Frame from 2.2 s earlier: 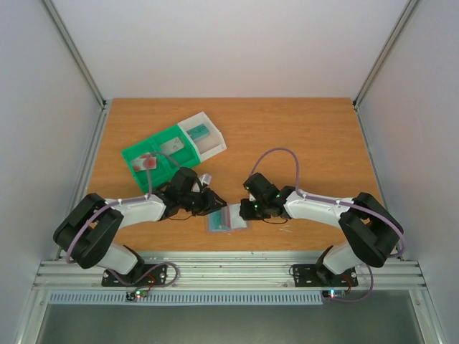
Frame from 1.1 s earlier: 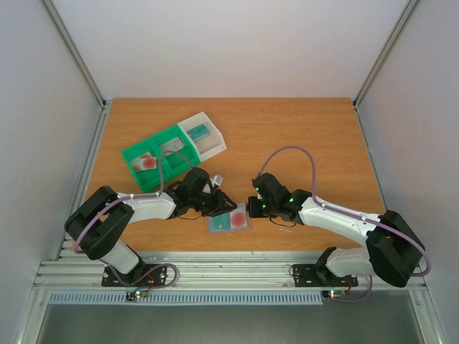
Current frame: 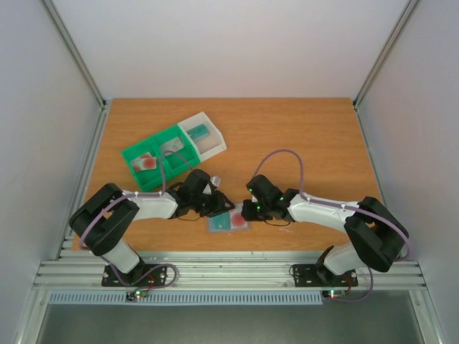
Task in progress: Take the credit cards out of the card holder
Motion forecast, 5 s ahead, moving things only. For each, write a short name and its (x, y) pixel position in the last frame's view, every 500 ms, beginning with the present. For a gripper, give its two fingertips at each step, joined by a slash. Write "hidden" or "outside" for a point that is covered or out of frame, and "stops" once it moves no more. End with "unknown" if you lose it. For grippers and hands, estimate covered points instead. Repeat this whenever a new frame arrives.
robot's left gripper: (228, 209)/(234, 207) (227, 210)/(233, 208) (228, 210)/(233, 208) (228, 211)/(232, 209) (228, 211)/(232, 209) (230, 210)/(230, 210) (229, 210)/(229, 210) (227, 210)/(227, 210) stops

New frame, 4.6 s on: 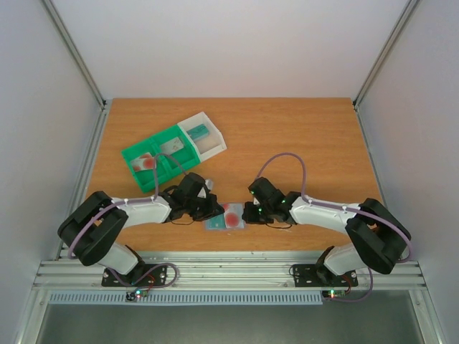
white card with red circles: (231, 216) (230, 216) (230, 215) (225, 212) (218, 203) (217, 195) (217, 193) (219, 198) (222, 206) (223, 216) (222, 216)
robot's left gripper: (224, 211)/(224, 211) (225, 211)/(226, 210) (227, 208)/(227, 207) (222, 204)/(222, 204) (211, 195)/(211, 195) (207, 187)/(207, 187) (210, 183)/(210, 183) (212, 187)/(214, 184) (209, 194)/(213, 192) (209, 214)/(211, 215) (209, 214)/(209, 214)
robot's right gripper: (243, 217)/(245, 217) (237, 218)/(238, 218) (236, 217)/(237, 217) (236, 216)/(237, 217) (236, 215)/(239, 215) (225, 201)/(234, 205) (223, 196)/(229, 201) (226, 196)/(226, 196) (230, 212)/(230, 212) (232, 222)/(232, 222) (232, 222)/(233, 220)

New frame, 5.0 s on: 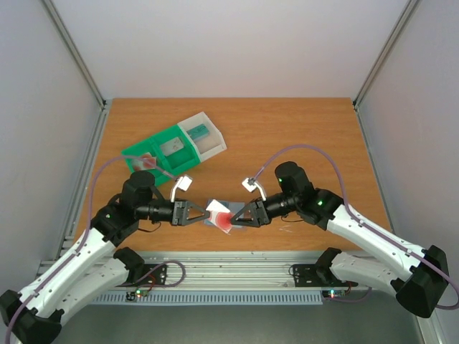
white card with red circles: (222, 216) (191, 196) (156, 177) (147, 166) (145, 164) (146, 163) (146, 163) (147, 165) (149, 170) stops
robot's left gripper: (209, 214)/(209, 214) (189, 195)/(189, 195) (153, 179)/(153, 179) (141, 163)/(141, 163) (141, 160)/(141, 159) (145, 158)/(145, 158) (144, 159)/(144, 159) (135, 160)/(141, 156) (138, 160)/(145, 157) (138, 161)/(150, 153) (164, 181)/(174, 177)
robot's right gripper: (231, 221)/(234, 219) (234, 217)/(244, 209) (237, 217)/(247, 208) (241, 219)/(251, 209) (242, 218)/(253, 208) (241, 217)/(252, 208) (242, 218)/(254, 209) (242, 218)/(254, 209) (241, 218)/(254, 209) (240, 214)/(257, 210) (238, 211)/(251, 212)

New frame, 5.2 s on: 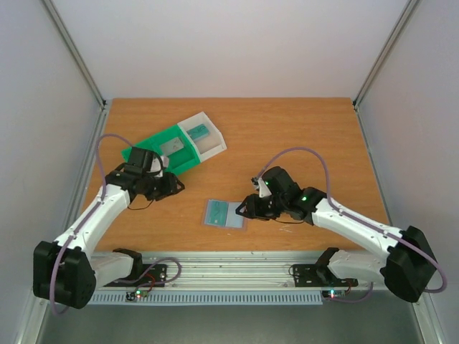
teal VIP card: (218, 213) (218, 213) (219, 213) (219, 213) (220, 213) (220, 213) (221, 213) (221, 213) (225, 213) (230, 210) (230, 202)
robot's left gripper: (175, 190)/(184, 187) (190, 203)/(197, 200) (195, 210)/(199, 208) (198, 211)/(201, 210) (201, 214)/(205, 213) (202, 213)/(205, 211) (212, 207)/(213, 207) (210, 211)/(211, 211) (210, 211)/(211, 211) (209, 211)/(212, 209) (207, 200)/(216, 195)
robot's right gripper: (237, 212)/(244, 213) (228, 213)/(233, 214) (225, 214)/(228, 215) (224, 214)/(226, 214) (226, 214)/(227, 214) (225, 212)/(228, 213) (225, 212)/(227, 213) (226, 212)/(227, 212) (230, 211)/(230, 211) (236, 208)/(236, 208) (235, 200)/(235, 200)

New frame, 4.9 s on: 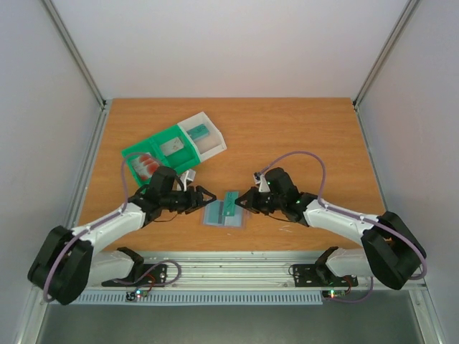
teal VIP card: (230, 204) (226, 191) (225, 190) (224, 189) (224, 191) (224, 196) (222, 205) (222, 208) (220, 209) (218, 197) (216, 181)
robot's left gripper: (207, 203)/(216, 198) (211, 198)/(216, 192) (215, 191)/(216, 187) (216, 191)/(217, 187) (218, 189)/(218, 189) (219, 195)/(219, 195) (216, 203)/(216, 203) (215, 206)/(215, 206) (215, 207)/(215, 207) (207, 191)/(211, 190) (203, 189)/(206, 183)
robot's right gripper: (236, 201)/(236, 201) (233, 190)/(233, 190) (233, 189)/(233, 189) (231, 188)/(231, 188) (232, 191)/(233, 192) (240, 188)/(246, 187) (235, 200)/(243, 195) (228, 199)/(233, 197) (228, 197)/(228, 197) (228, 190)/(228, 190) (227, 171)/(227, 171)

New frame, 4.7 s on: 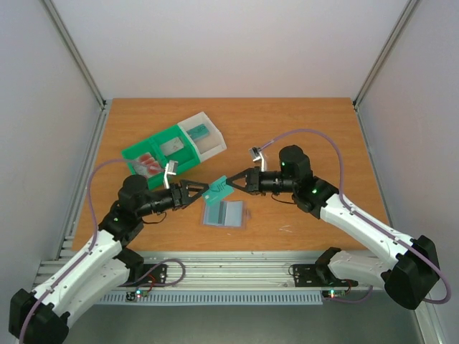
teal VIP card: (217, 191) (216, 175) (217, 174) (216, 174) (205, 160) (193, 141) (195, 133) stops
robot's left gripper: (203, 191)/(208, 186) (205, 184)/(206, 180) (207, 181)/(207, 180) (207, 182)/(207, 182) (199, 167)/(199, 167) (190, 142)/(190, 142) (192, 128)/(192, 128) (193, 129)/(193, 129) (193, 130)/(193, 130) (190, 129)/(191, 128) (188, 126)/(191, 125)
robot's right gripper: (227, 181)/(227, 181) (228, 168)/(228, 168) (229, 167)/(229, 167) (229, 169)/(234, 173) (239, 184)/(253, 186) (244, 192)/(261, 193) (246, 194)/(264, 194) (249, 193)/(267, 193) stops

